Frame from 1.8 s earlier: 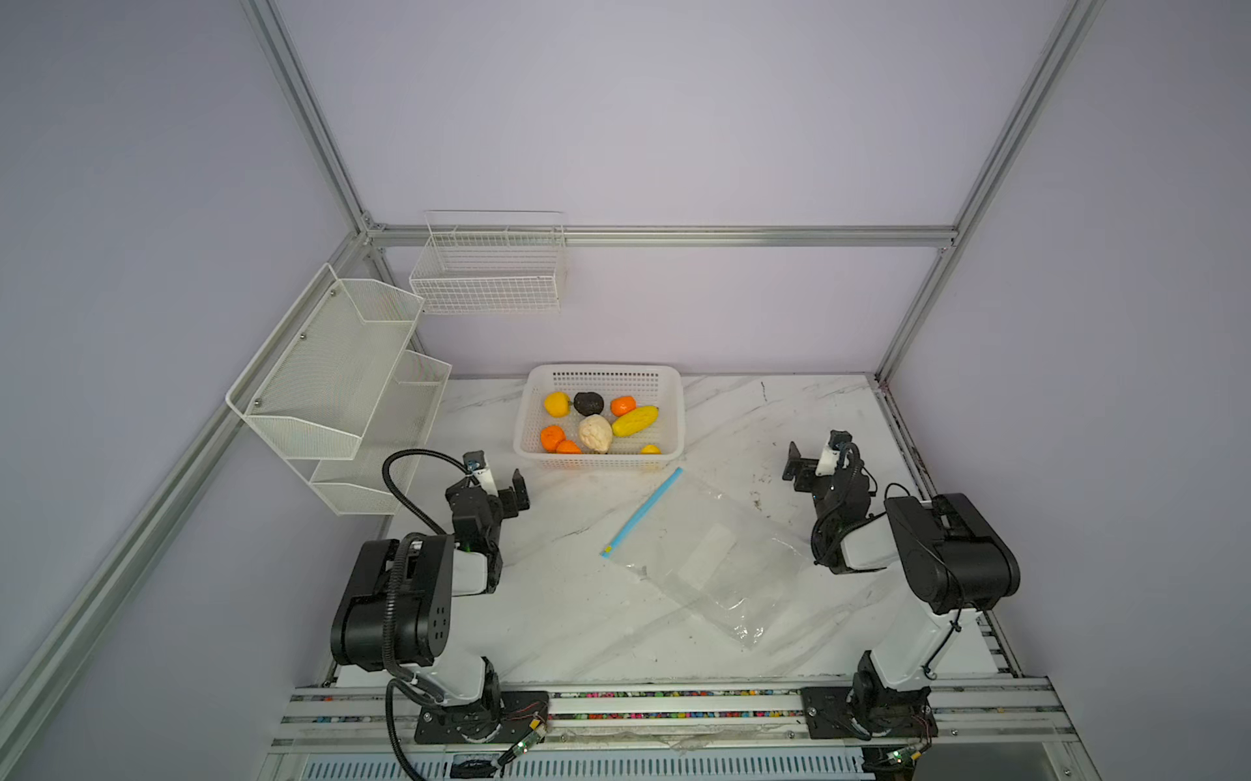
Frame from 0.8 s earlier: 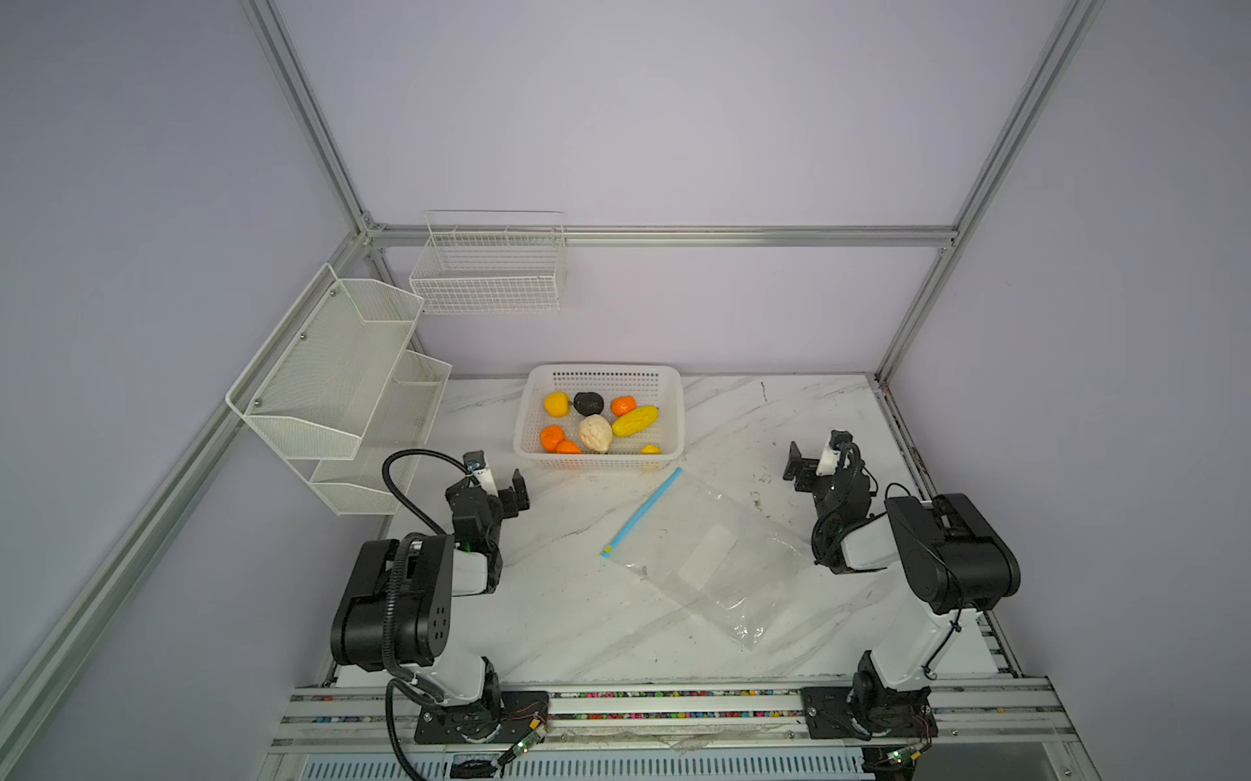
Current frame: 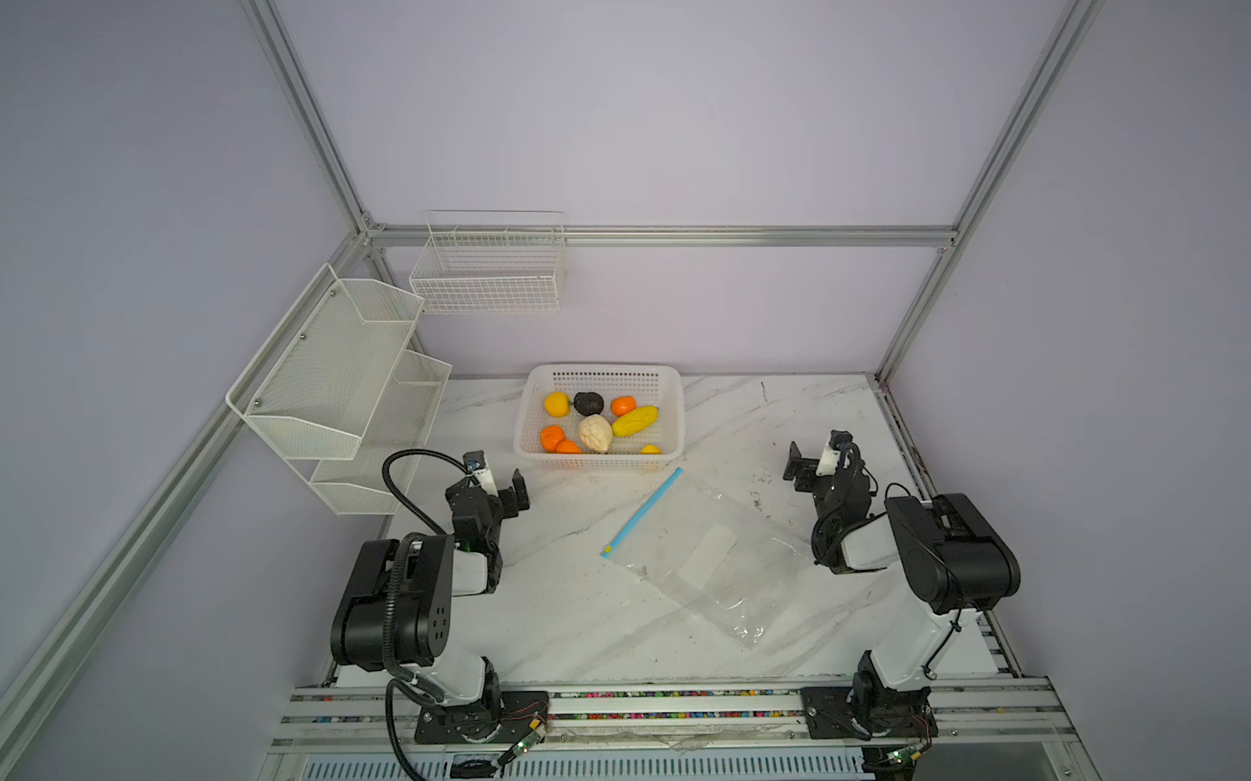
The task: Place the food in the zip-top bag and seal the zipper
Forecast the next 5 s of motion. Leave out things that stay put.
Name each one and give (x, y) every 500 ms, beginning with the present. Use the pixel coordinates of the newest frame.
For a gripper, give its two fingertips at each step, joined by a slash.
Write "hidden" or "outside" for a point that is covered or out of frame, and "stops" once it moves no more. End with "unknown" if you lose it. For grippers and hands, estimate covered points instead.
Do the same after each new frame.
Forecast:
clear zip-top bag with blue zipper: (711, 555) (711, 555) (711, 555) (711, 555) (711, 555) (711, 555) (711, 555) (708, 552) (711, 546) (723, 535) (731, 526)
left gripper: (479, 467)/(518, 469) (481, 467)/(520, 469) (487, 467)/(524, 471) (512, 447)/(546, 452) (542, 438)/(571, 445) (592, 468)/(609, 485) (634, 492)/(640, 515) (648, 496)/(652, 518) (661, 502)/(666, 523) (673, 510)/(680, 533) (673, 507)/(680, 523)
right gripper: (792, 441)/(829, 439) (792, 441)/(829, 439) (792, 441)/(829, 439) (756, 441)/(788, 435) (729, 451)/(754, 439) (737, 501)/(754, 476) (754, 538)/(767, 506) (761, 537)/(775, 509) (750, 522)/(762, 496) (746, 498)/(755, 476) (747, 479)/(754, 463)

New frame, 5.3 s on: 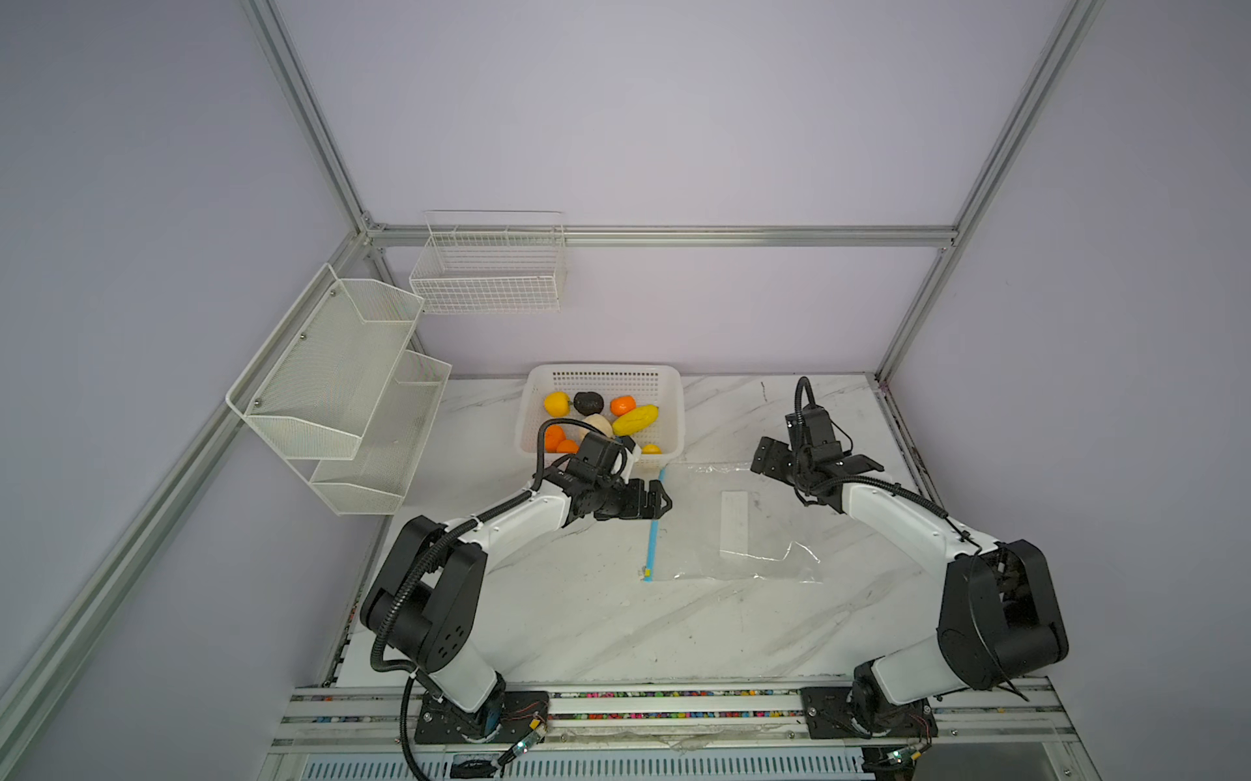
left gripper: (667, 496)/(672, 504) (665, 494)/(668, 499) (672, 507)/(674, 511) (680, 517)/(682, 523) (680, 515)/(682, 521) (686, 537)/(688, 541) (696, 556)/(696, 562) (665, 547)/(666, 551) (635, 524)/(637, 528) stops
right gripper: (751, 471)/(756, 455) (746, 479)/(752, 465) (747, 476)/(753, 461) (742, 476)/(747, 458) (710, 494)/(711, 471) (702, 527)/(704, 508) (694, 545)/(694, 525) (678, 547)/(676, 527) (649, 553)/(647, 533) (647, 560)/(645, 543) (647, 560)/(645, 547)

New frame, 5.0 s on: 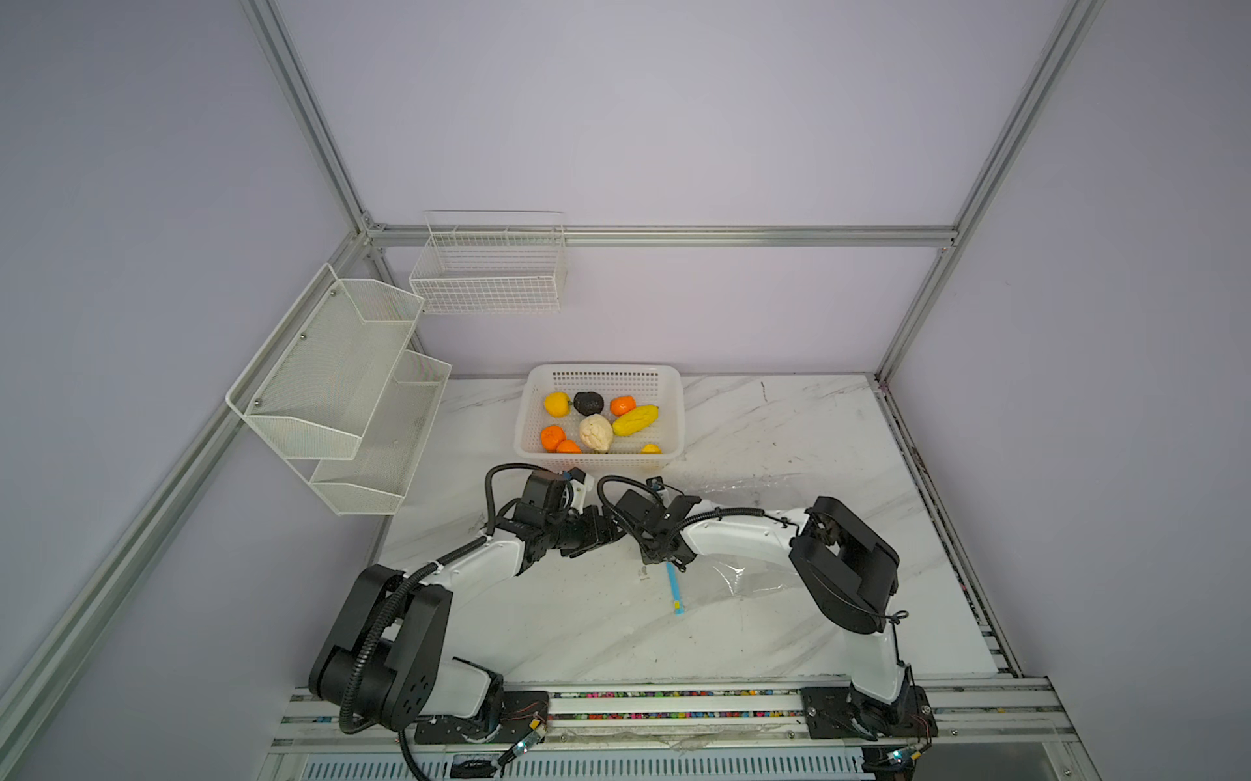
left gripper: (629, 521)/(631, 525) (631, 521)/(633, 525) (632, 521)/(634, 525) (642, 522)/(642, 528) (656, 528)/(656, 534) (667, 532)/(667, 537) stops
right gripper: (647, 560)/(645, 547) (651, 557)/(649, 545) (655, 553)/(653, 544) (661, 545)/(661, 537) (663, 535)/(663, 527) (665, 527)/(665, 519) (665, 523)/(665, 517) (663, 517)/(663, 511) (659, 521)/(659, 515) (660, 528)/(660, 522) (657, 537)/(657, 531)

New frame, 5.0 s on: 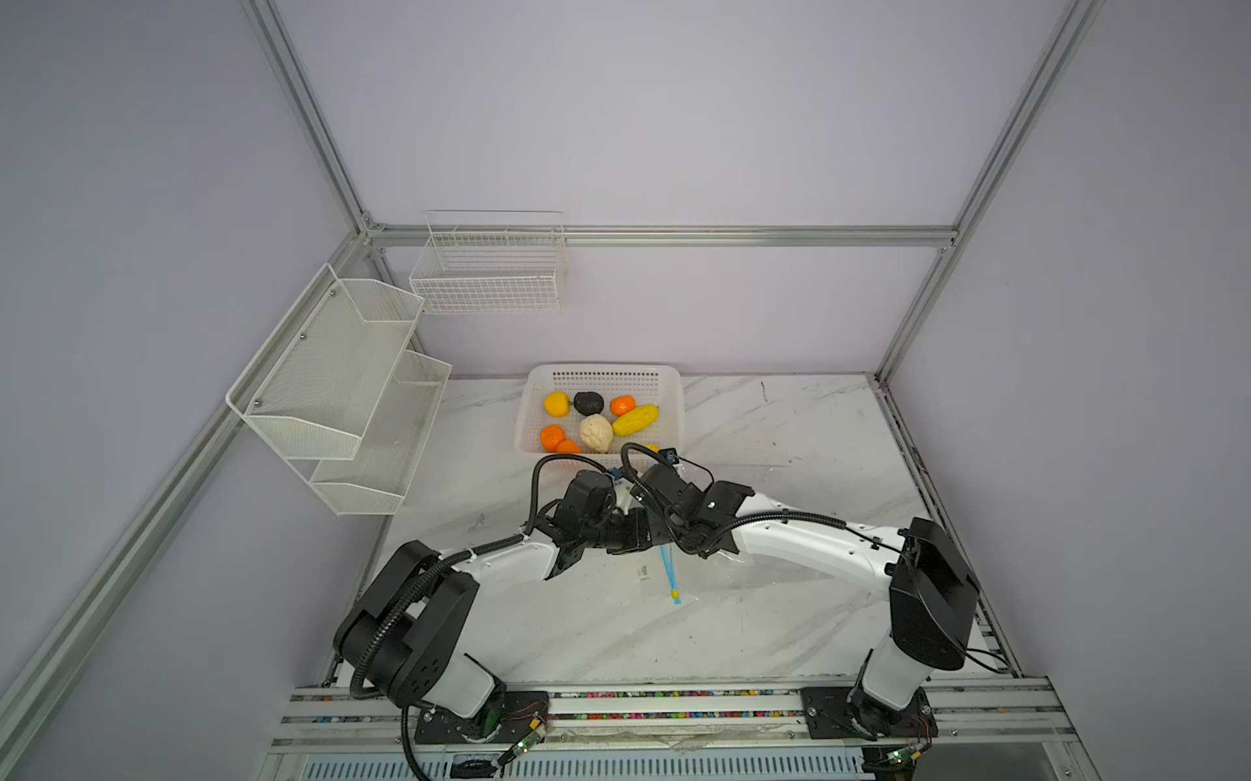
left gripper: (667, 529)/(667, 535) (665, 529)/(665, 535) (666, 529)/(666, 534) (668, 527)/(668, 533) (665, 524)/(665, 531) (665, 517)/(665, 525) (664, 517)/(664, 524) (661, 510)/(661, 517) (650, 492)/(650, 499) (621, 447)/(622, 460) (608, 402)/(609, 425)

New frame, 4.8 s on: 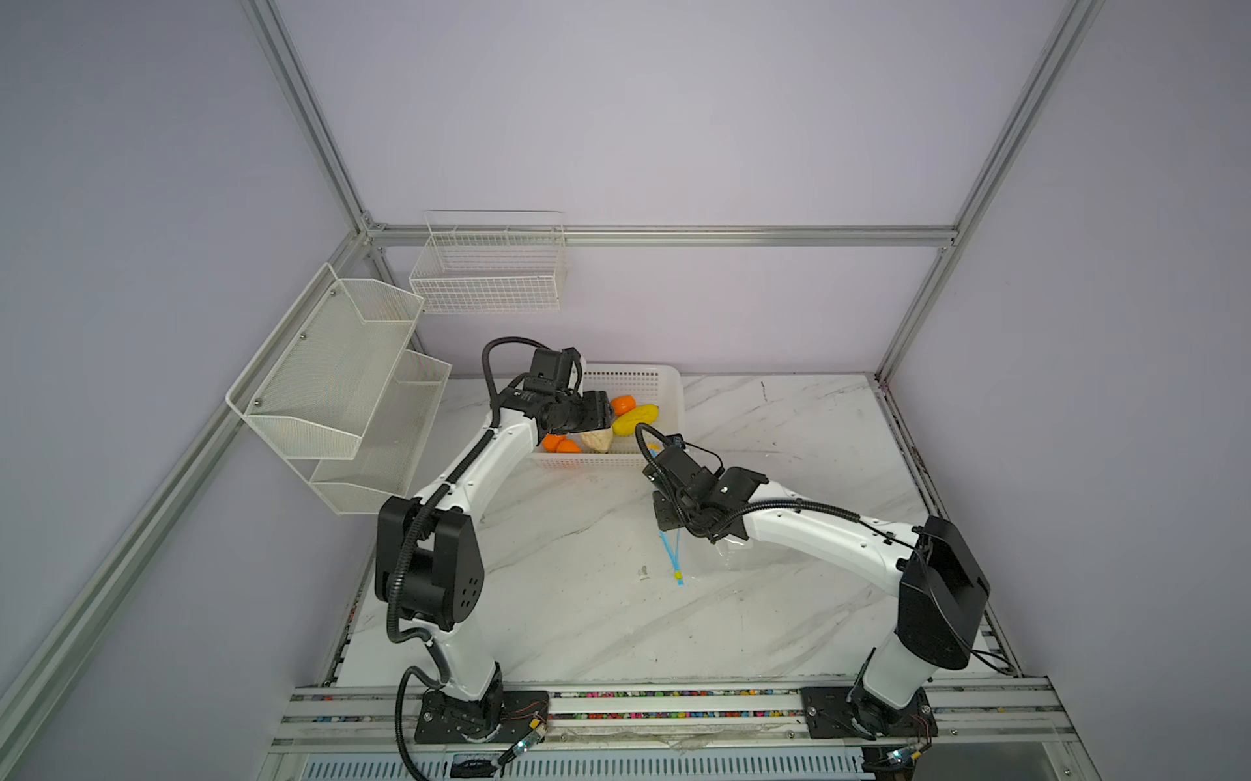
left gripper: (612, 400)/(614, 422) (599, 404)/(599, 432) (586, 407)/(584, 434) (583, 419)/(577, 445) (579, 432)/(570, 455) (577, 439)/(570, 460) (579, 444)/(573, 465) (579, 445)/(573, 464) stops

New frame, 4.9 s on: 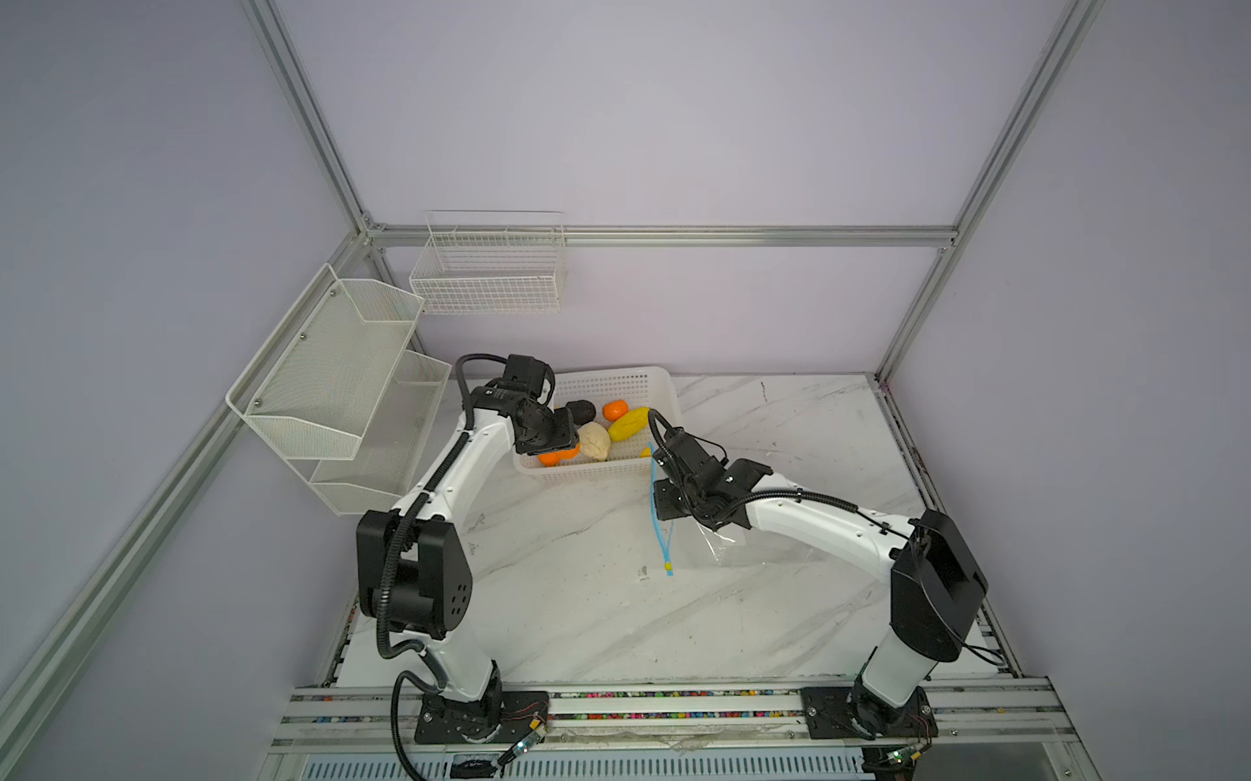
clear zip-top bag with blue zipper: (737, 506) (731, 497) (728, 493) (726, 490) (722, 487) stops
orange fruit: (565, 449) (600, 462) (631, 471) (644, 481) (647, 489) (647, 494) (644, 500) (643, 504) (646, 504) stops
left gripper: (575, 433)/(569, 453) (608, 450)/(602, 464) (639, 459)/(633, 472) (652, 469)/(646, 481) (655, 476)/(648, 488) (656, 480)/(648, 492) (655, 485)/(647, 498) (655, 490)/(647, 502) (658, 485)/(642, 506) (656, 483)/(638, 509) (657, 488)/(637, 515)
right gripper: (657, 514)/(657, 508) (658, 495)/(658, 490) (658, 486)/(658, 480) (658, 481)/(658, 475) (656, 474)/(656, 469) stops

